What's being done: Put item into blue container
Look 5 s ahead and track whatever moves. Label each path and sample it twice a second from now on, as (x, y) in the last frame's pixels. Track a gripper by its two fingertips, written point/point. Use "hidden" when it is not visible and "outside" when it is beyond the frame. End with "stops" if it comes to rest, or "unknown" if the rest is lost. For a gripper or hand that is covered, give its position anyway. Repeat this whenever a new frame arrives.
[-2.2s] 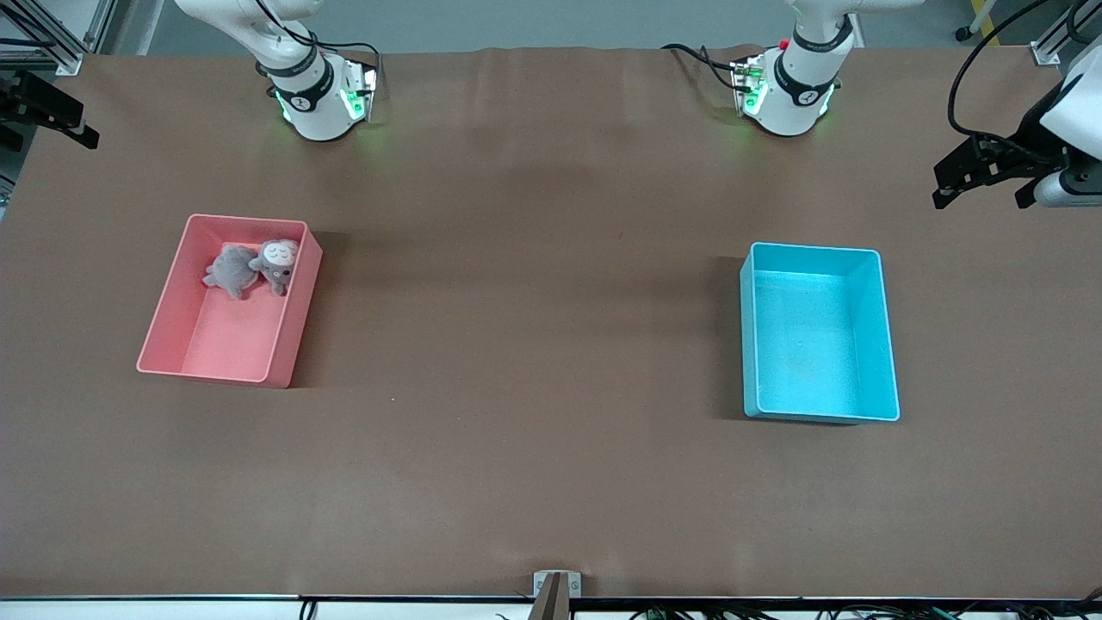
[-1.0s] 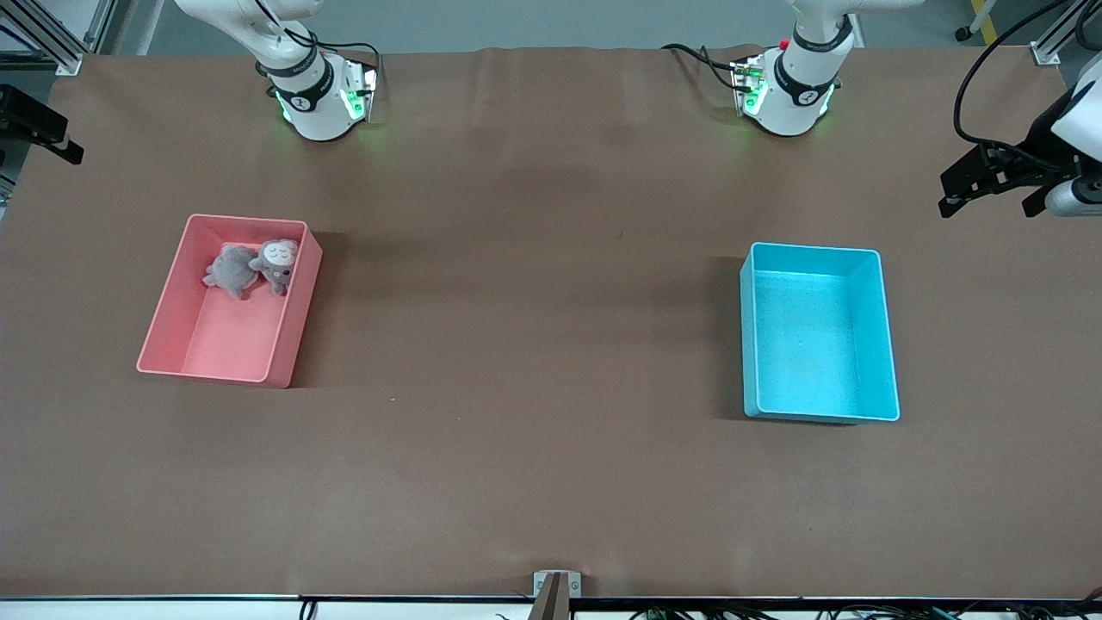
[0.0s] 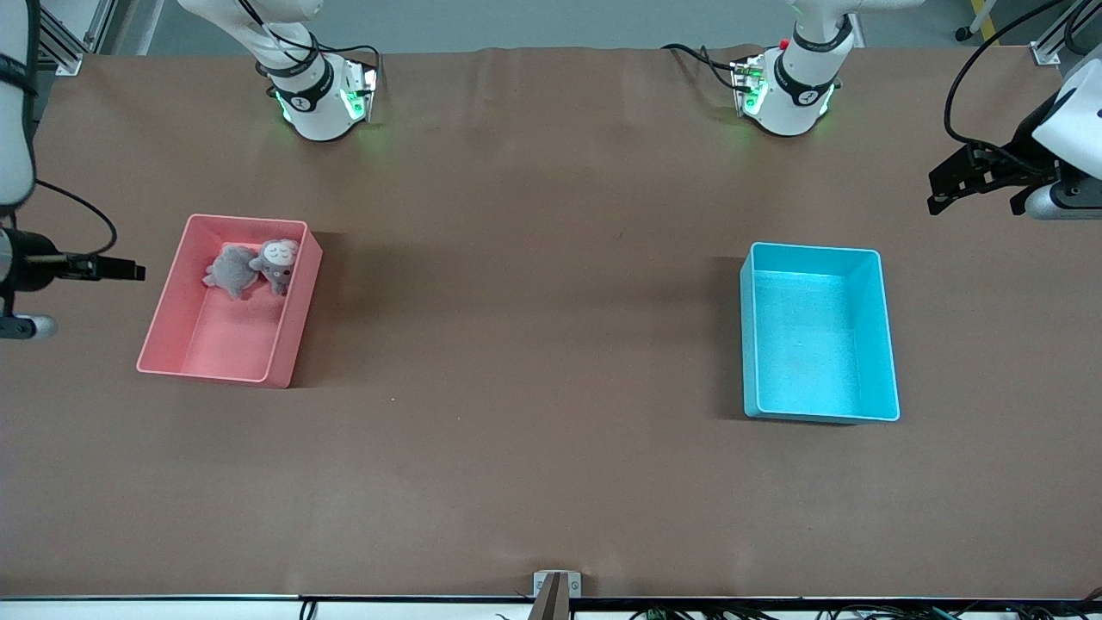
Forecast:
plain gray plush toy: (231, 270) (231, 270) (231, 270) (231, 270) (231, 270) (236, 270) (242, 270) (288, 278) (379, 293) (469, 308) (519, 317)
robot's left gripper: (933, 209)/(1009, 209) (933, 210)/(1009, 209) (935, 210)/(1011, 209) (934, 210)/(1010, 209) (930, 215)/(1005, 214) (928, 219)/(1002, 218) (929, 218)/(1003, 218) (913, 226)/(987, 227) (845, 256)/(911, 253) (739, 310)/(791, 291) (647, 331)/(683, 297)
robot's right gripper: (84, 270)/(140, 272) (159, 272)/(204, 284) (197, 263)/(238, 276) (203, 260)/(240, 274) (213, 260)/(239, 270) (227, 266)/(233, 268) (200, 266)/(206, 269) (301, 273)/(306, 277) (425, 291)/(429, 296) (505, 307)/(508, 312) (518, 306)/(527, 325)

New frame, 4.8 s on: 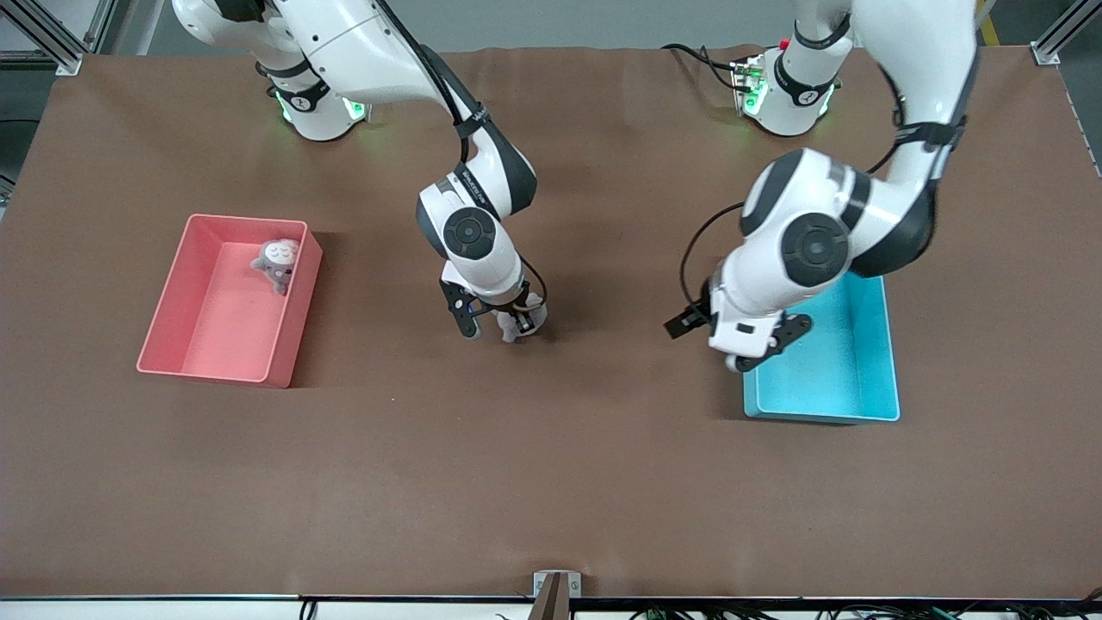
plain gray plush toy: (520, 317) (518, 317) (515, 317) (515, 317) (518, 318) (540, 326) (616, 328) (719, 327) (820, 325) (835, 325) hidden
robot's left gripper: (678, 326)/(722, 298) (607, 340)/(632, 299) (545, 336)/(561, 295) (511, 325)/(523, 286) (518, 329)/(525, 306) (534, 334)/(539, 323) (620, 334)/(628, 322) (776, 345)/(787, 333) (816, 335)/(826, 327) (817, 353)/(855, 325) (739, 347)/(781, 314)
robot's right gripper: (519, 311)/(523, 318) (505, 303)/(522, 337) (396, 304)/(430, 339) (267, 288)/(307, 314) (212, 278)/(250, 297) (226, 262)/(263, 279) (245, 257)/(277, 273) (257, 248)/(288, 264) (260, 243)/(291, 258) (271, 249)/(284, 256) (246, 267)/(253, 270)

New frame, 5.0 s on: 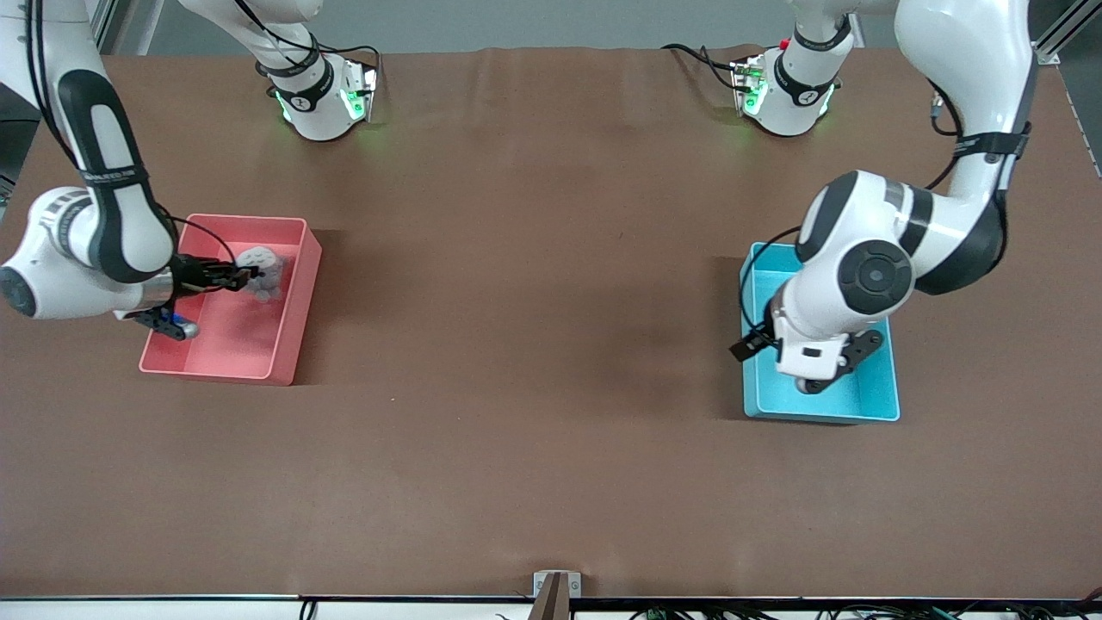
gray plush toy with white face: (258, 272) (339, 289) (419, 305) (495, 320) (520, 327) stops
robot's left gripper: (740, 347)/(782, 314) (670, 354)/(707, 318) (684, 363)/(719, 327) (684, 363)/(719, 327) (682, 362)/(713, 324) (678, 362)/(709, 323) (659, 361)/(687, 321) (608, 353)/(632, 312) (545, 345)/(563, 305) (500, 329)/(511, 288) (506, 343)/(515, 304)
robot's right gripper: (246, 267)/(254, 269) (245, 278)/(253, 283) (375, 294)/(382, 301) (494, 307)/(499, 314) (517, 313)/(526, 326) (457, 314)/(488, 348) (298, 313)/(343, 340) (153, 298)/(208, 310) (64, 292)/(124, 298) (51, 294)/(113, 299) (55, 283)/(118, 288)

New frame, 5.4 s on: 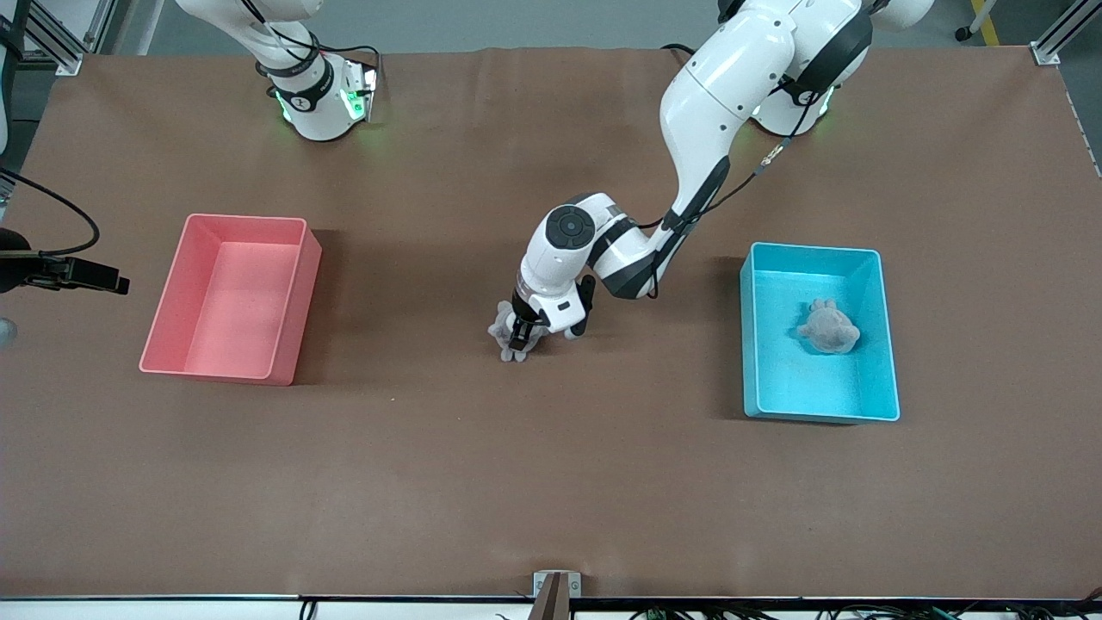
gray plush toy with white face: (515, 331) (517, 339) (594, 362) (680, 375) (770, 367) (828, 361) (843, 363) (818, 368) (787, 373) stops
robot's left gripper: (513, 344)/(521, 315) (513, 345)/(518, 332) (568, 370)/(575, 356) (675, 385)/(686, 371) (767, 374)/(781, 362) (826, 369)/(841, 359) (847, 370)/(859, 362) (800, 384)/(831, 363) (796, 384)/(840, 357) (841, 342)/(895, 314) (899, 267)/(972, 249)
robot's right gripper: (61, 283)/(123, 287) (52, 266)/(117, 269) (35, 198)/(102, 200) (31, 177)/(101, 178) (5, 160)/(80, 161) outside/(63, 151) outside/(72, 144) outside/(71, 155) stops

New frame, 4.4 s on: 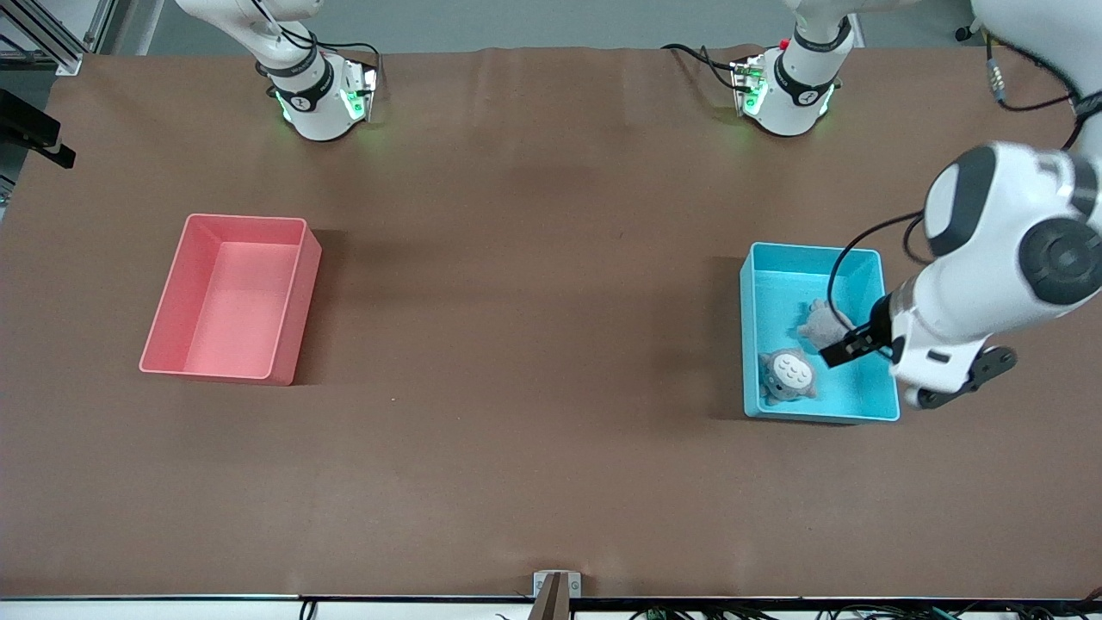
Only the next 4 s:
robot's left gripper: (829, 356)/(880, 329) (890, 278)/(960, 259) (945, 233)/(1031, 228) (966, 191)/(1046, 191) (962, 178)/(1042, 178) (949, 181)/(1029, 183) (937, 209)/(1016, 212) (927, 237)/(1003, 239) (938, 233)/(1017, 234)

